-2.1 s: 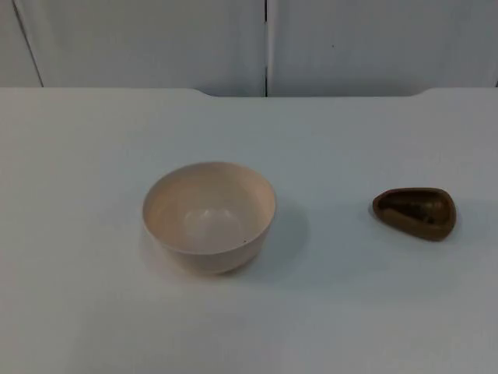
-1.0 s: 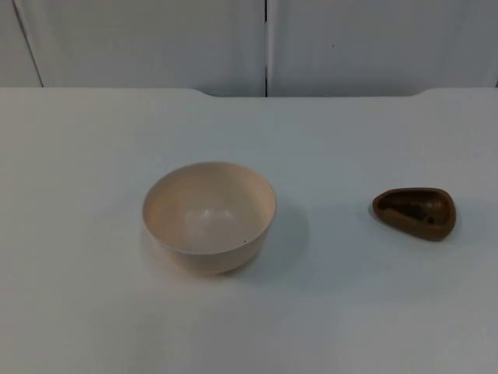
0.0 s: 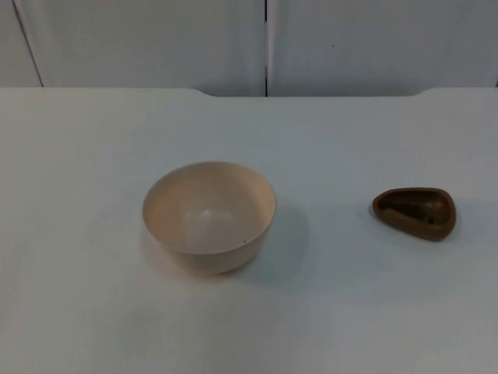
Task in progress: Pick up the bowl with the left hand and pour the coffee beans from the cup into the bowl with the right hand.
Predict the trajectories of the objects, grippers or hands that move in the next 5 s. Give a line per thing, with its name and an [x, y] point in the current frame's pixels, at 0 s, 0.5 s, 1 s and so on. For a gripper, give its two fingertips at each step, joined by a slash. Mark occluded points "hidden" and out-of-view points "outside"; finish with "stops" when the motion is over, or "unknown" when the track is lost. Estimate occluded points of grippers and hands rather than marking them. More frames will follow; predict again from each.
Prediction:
robot's left gripper: outside outside outside/[12, 42] outside/[76, 59] [42, 145]/[118, 128] [63, 151]/[137, 139] [83, 195]/[155, 188] [96, 219]/[166, 207] [98, 224]/[166, 209] [87, 216]/[157, 203] [104, 217]/[170, 209]

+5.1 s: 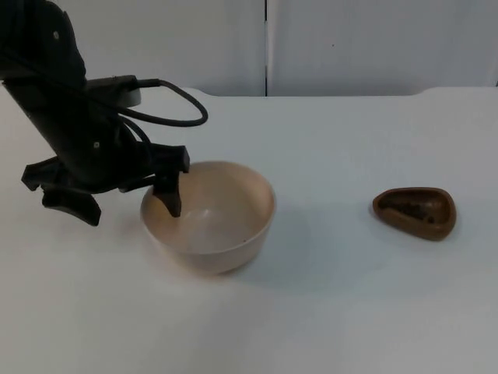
beige bowl: [209, 217] [203, 216] [192, 214] [189, 200] [211, 202] [249, 224] [249, 230] [242, 229] [239, 226] [243, 221] [246, 217]
robot's left gripper: [106, 217]/[168, 209] [126, 212]/[147, 209] [136, 211]/[137, 211] [123, 165]/[124, 165] [149, 179]/[150, 179] [195, 198]/[196, 198] [193, 203]/[194, 203] [187, 196]/[188, 197] [180, 194]/[181, 195] [184, 192]/[185, 193] [188, 190]/[189, 190]

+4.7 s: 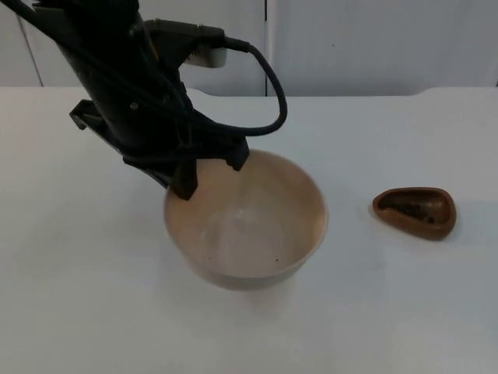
robot's left gripper: [187, 191]/[188, 191] [187, 189]/[188, 190] [184, 196]/[185, 196] [185, 203]/[186, 203] stops
robot's right gripper: outside outside outside outside outside [476, 155]/outside [435, 172]/outside [431, 192]/outside [435, 209]/outside [427, 219]/[490, 227] [431, 217]/[475, 224]

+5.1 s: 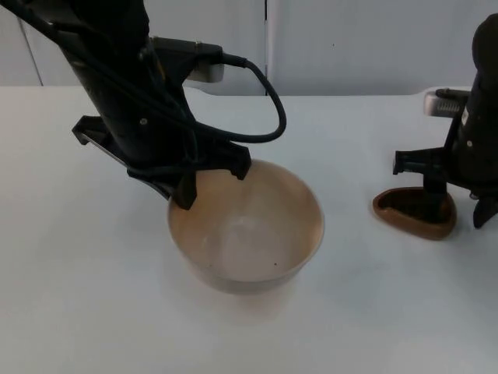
brown wooden cup: [416, 213] [421, 208] [425, 203] [439, 158] [482, 122] [440, 116] [398, 110] [366, 106] [351, 103] [345, 93] [339, 76]
coffee beans: [412, 211] [416, 207] [419, 203] [432, 161] [476, 125] [432, 121] [388, 116] [352, 115] [333, 114] [324, 105] [317, 91]
robot's right gripper: [435, 217]/[471, 223] [447, 220]/[458, 222] [453, 204]/[463, 205] [473, 157]/[483, 158] outside outside [435, 68]/[446, 66] [389, 93]/[400, 88] [374, 82]/[384, 75] [362, 60]/[371, 51] [356, 42]/[365, 32]

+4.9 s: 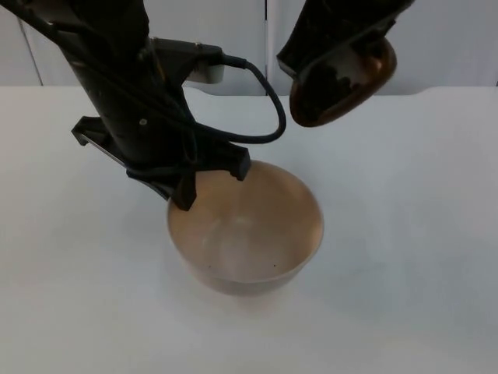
brown wooden cup: [342, 79] [326, 64] [324, 57] [327, 52] [322, 45] [315, 52] [311, 54] [310, 49] [309, 42] [308, 37] [328, 63]
coffee beans: [320, 93] [305, 84] [302, 88] [252, 211] [236, 261] stops
robot's right gripper: [360, 45]/[368, 35] [336, 24]/[344, 13] [330, 14]/[337, 1] [331, 6]/outside outside [308, 13]/outside [305, 5]/outside [305, 4]/outside outside outside [329, 26]/[335, 14]

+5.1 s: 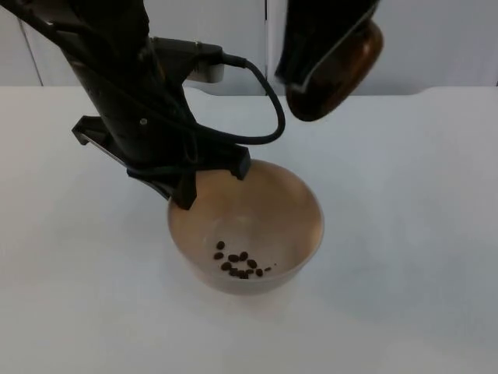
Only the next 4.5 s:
beige bowl: [246, 226] [246, 226] [244, 232] [242, 238] [229, 242] [209, 245] [188, 248] stops
brown wooden cup: [333, 69] [352, 91] [369, 97] [386, 103] [394, 126] [395, 161] [397, 196] [394, 212] [390, 229] [387, 242]
coffee beans: [239, 264] [239, 264] [237, 271] [236, 277] [225, 281] [208, 282] [191, 284] stops
robot's left gripper: [187, 200]/[188, 201] [187, 200]/[188, 201] [187, 201]/[188, 201] [187, 201]/[188, 201] [178, 227]/[179, 227] [129, 230]/[130, 230] stops
robot's right gripper: [345, 26]/[351, 14] [377, 74]/[387, 68] [400, 72]/[410, 71] [403, 74]/[412, 72] [441, 140]/[451, 139] [446, 194]/[455, 192] [425, 196]/[434, 195] [417, 227]/[426, 226] [415, 240]/[423, 240] [414, 240]/[423, 240]

